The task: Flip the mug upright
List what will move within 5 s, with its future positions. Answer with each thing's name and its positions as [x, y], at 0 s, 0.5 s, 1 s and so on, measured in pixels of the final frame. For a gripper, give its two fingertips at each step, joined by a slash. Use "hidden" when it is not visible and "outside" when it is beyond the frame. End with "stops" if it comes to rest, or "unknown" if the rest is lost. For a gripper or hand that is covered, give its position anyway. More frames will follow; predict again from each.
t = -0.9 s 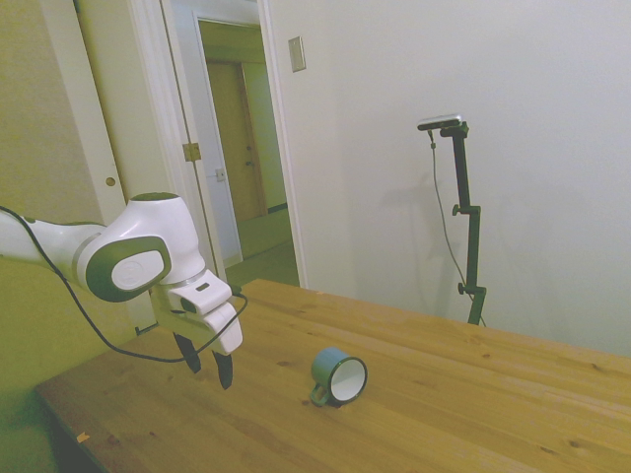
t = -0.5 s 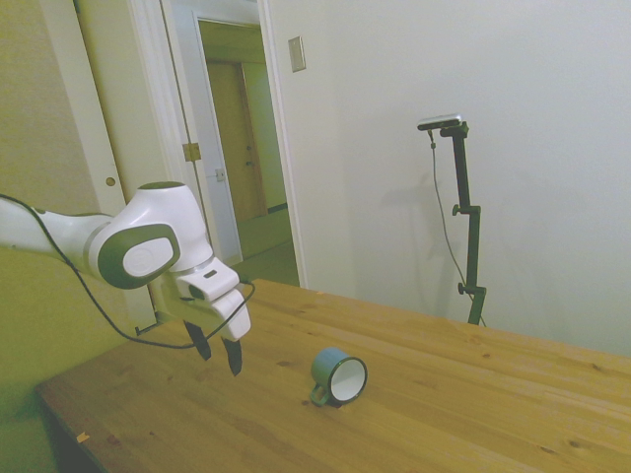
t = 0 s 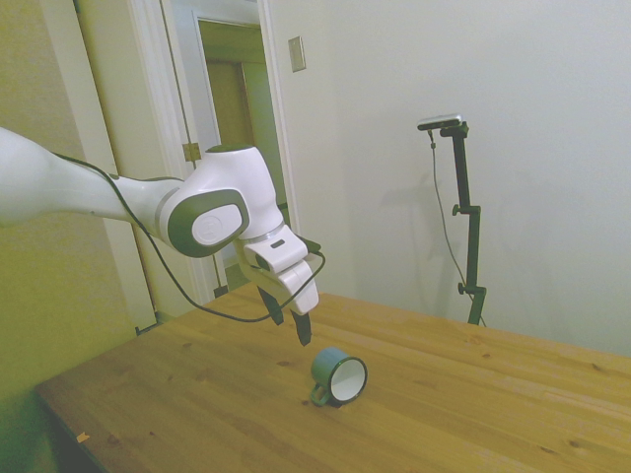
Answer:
teal enamel mug: [338, 376] [338, 376] [338, 376] [338, 376] [338, 376] [338, 376] [338, 376] [338, 376] [336, 375] [333, 373] [326, 369]
gripper: [306, 339]/[281, 321] [329, 355]/[304, 331] [371, 370]/[342, 338] [380, 381]/[352, 347] [364, 383]/[339, 349] [360, 381]/[335, 348] [346, 377]/[324, 342] [341, 372]/[320, 337] [336, 369]/[315, 334] [334, 367]/[316, 337] [332, 361]/[322, 344]

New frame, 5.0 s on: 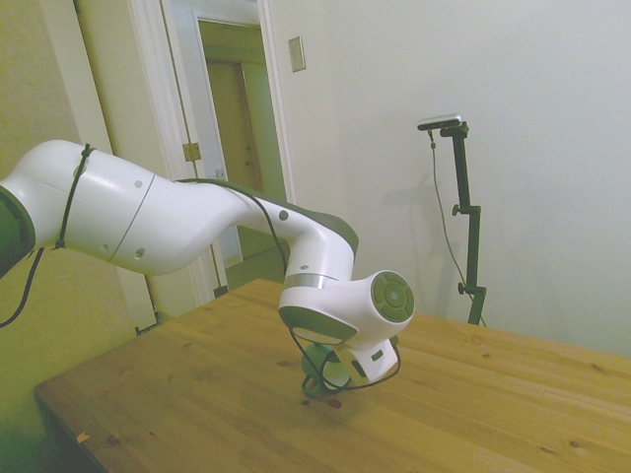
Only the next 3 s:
teal enamel mug: [326, 369] [339, 364] [350, 356] [355, 358] [357, 371] [363, 374] [366, 374]
gripper: [332, 361]/[322, 344] [331, 353]/[328, 348] [343, 338]/[343, 338] [349, 340]/[349, 340] [348, 363]/[348, 362] [357, 364]/[357, 364] [358, 361]/[353, 358]

